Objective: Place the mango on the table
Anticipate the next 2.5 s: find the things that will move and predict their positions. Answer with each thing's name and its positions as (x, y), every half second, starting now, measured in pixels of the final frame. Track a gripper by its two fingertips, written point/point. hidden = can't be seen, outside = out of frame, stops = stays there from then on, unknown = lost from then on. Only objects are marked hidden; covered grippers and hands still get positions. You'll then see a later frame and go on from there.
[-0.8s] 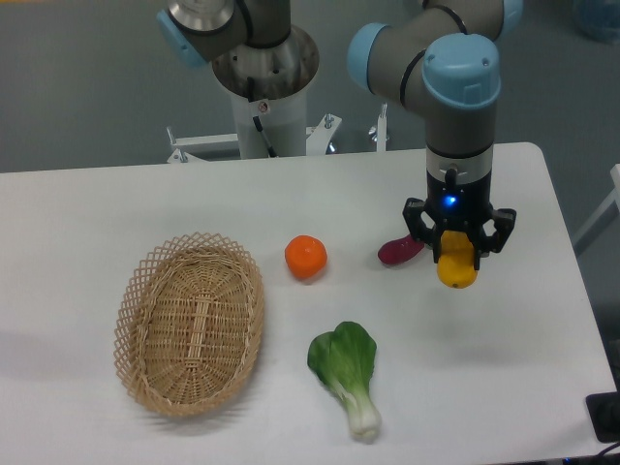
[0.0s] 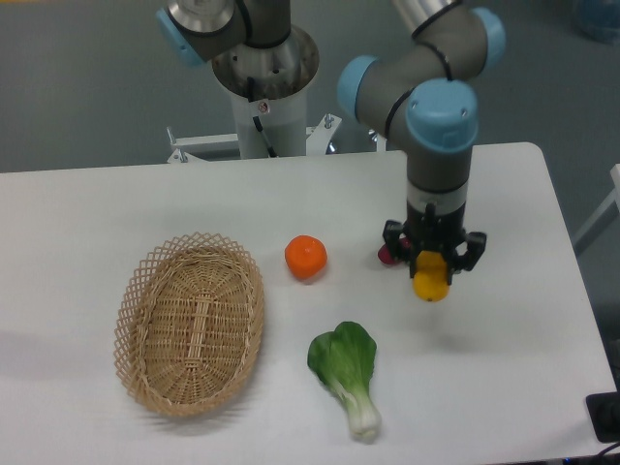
yellow mango: (431, 275) (393, 298) (370, 302) (364, 299) (362, 296) (359, 294)
gripper: (447, 276)/(420, 271) (401, 304)/(375, 303) (375, 301)/(350, 301) (396, 300)/(343, 297) (440, 298)/(382, 293) (475, 245)/(414, 230)

